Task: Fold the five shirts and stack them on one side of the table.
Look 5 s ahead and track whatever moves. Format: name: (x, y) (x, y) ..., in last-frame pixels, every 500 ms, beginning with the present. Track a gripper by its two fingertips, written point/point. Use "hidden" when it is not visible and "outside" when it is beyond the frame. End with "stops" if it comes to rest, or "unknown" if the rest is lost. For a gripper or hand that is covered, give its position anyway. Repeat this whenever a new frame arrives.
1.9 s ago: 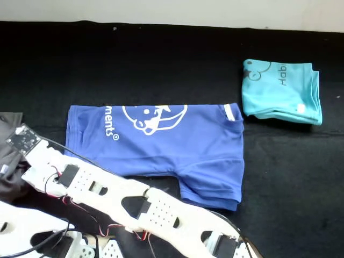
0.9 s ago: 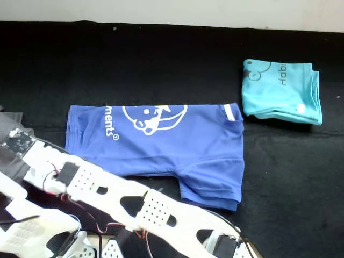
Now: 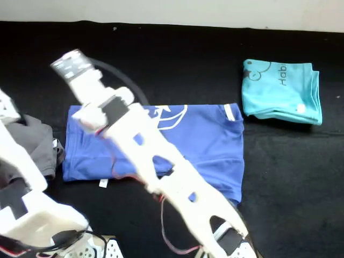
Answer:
gray T-shirt: (28, 150) (21, 157) (15, 164) (10, 170) stops
left gripper: (27, 125)/(13, 127) outside outside outside (52, 133)/(32, 134) (89, 160)/(68, 158) (98, 168)/(77, 166) (97, 169)/(77, 168) stops
right gripper: (78, 121)/(87, 109) (113, 106)/(125, 94) (149, 90)/(163, 80) (180, 82)/(197, 73) (189, 115)/(206, 106) (196, 156)/(212, 145) (194, 174)/(210, 163) (189, 187)/(205, 174) (185, 199)/(200, 186) (192, 194)/(208, 181) (189, 195)/(205, 182)

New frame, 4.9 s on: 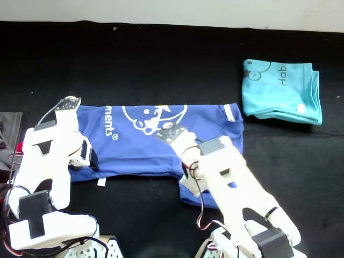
blue printed T-shirt: (160, 147) (160, 147) (160, 148) (160, 148) (160, 148) (160, 148) (160, 148) (160, 147) (155, 143) (149, 137) (149, 136)
right gripper: (190, 193)/(205, 180) (188, 201)/(204, 188) (187, 198)/(202, 186) (187, 195)/(199, 184) (185, 198)/(197, 187) (188, 201)/(198, 191) (195, 200)/(202, 194) (202, 199)/(206, 196) (200, 171)/(204, 168) (196, 137)/(199, 134) (207, 117)/(213, 114)

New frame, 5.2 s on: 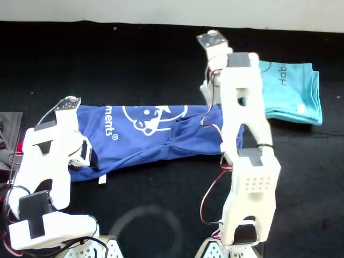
blue printed T-shirt: (149, 136) (149, 136) (149, 136) (149, 136) (149, 136) (149, 137) (149, 137) (149, 137) (146, 137) (144, 138) (129, 138)
left gripper: (97, 171)/(77, 170) (97, 171)/(77, 170) (97, 171)/(77, 170) (97, 171)/(77, 170) (97, 171)/(77, 170) (97, 171)/(77, 170) (97, 171)/(77, 170) (84, 148)/(61, 154) (78, 146)/(62, 150) (72, 143)/(63, 146) (53, 135)/(49, 136)
right gripper: (211, 109)/(219, 106) (206, 110)/(214, 106) (200, 111)/(210, 107) (186, 121)/(196, 116) (150, 156)/(155, 152) (149, 164)/(154, 161) (150, 158)/(155, 154) (142, 137)/(147, 133) (184, 139)/(191, 136) (226, 140)/(236, 139) (260, 149)/(271, 149)

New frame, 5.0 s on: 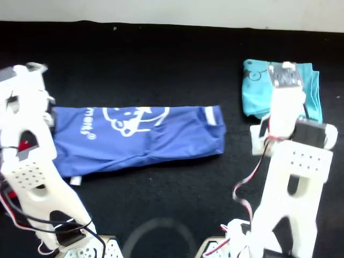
blue printed T-shirt: (129, 138) (121, 137) (140, 135) (168, 135) (172, 133) stops
left gripper: (53, 135)/(49, 136) (56, 124)/(52, 125) (110, 114)/(106, 114) (181, 121)/(178, 120) (207, 120)/(200, 117) (210, 115)/(191, 110) (192, 120)/(177, 116) (198, 134)/(192, 130) (207, 139)/(202, 136) (213, 142)/(209, 139) (215, 144)/(210, 141)
right gripper: (260, 149)/(271, 149) (250, 186)/(262, 188) (249, 204)/(261, 206) (252, 201)/(263, 204) stops

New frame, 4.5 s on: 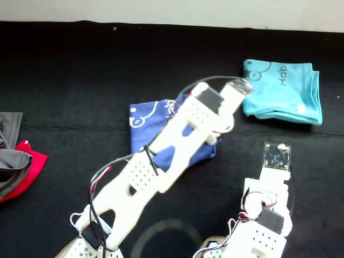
left gripper: (213, 142)/(209, 139) (215, 144)/(210, 141) (217, 146)/(212, 143) (223, 152)/(217, 148) (214, 132)/(207, 129) (191, 105)/(184, 103) (177, 105)/(171, 102) (160, 112)/(153, 110) (142, 114)/(135, 112) (134, 110)/(127, 109) (138, 108)/(132, 106)

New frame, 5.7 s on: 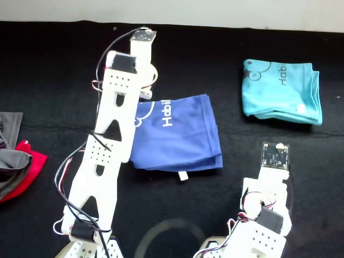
blue printed T-shirt: (173, 134) (173, 134) (173, 134) (173, 134) (173, 134) (173, 134) (174, 133) (193, 118) (224, 95) (261, 88) (283, 84)
left gripper: (145, 104)/(138, 103) (123, 124)/(117, 123) (102, 144)/(96, 144) (95, 171)/(90, 171) stops
right gripper: (251, 200)/(262, 203) (251, 201)/(262, 203) (250, 201)/(262, 204) (239, 190)/(256, 189) (226, 148)/(245, 145) (200, 134)/(218, 130) (196, 128)/(206, 126) (214, 112)/(219, 111) (243, 88)/(247, 88) (281, 89)/(285, 88) (303, 89)/(307, 89)

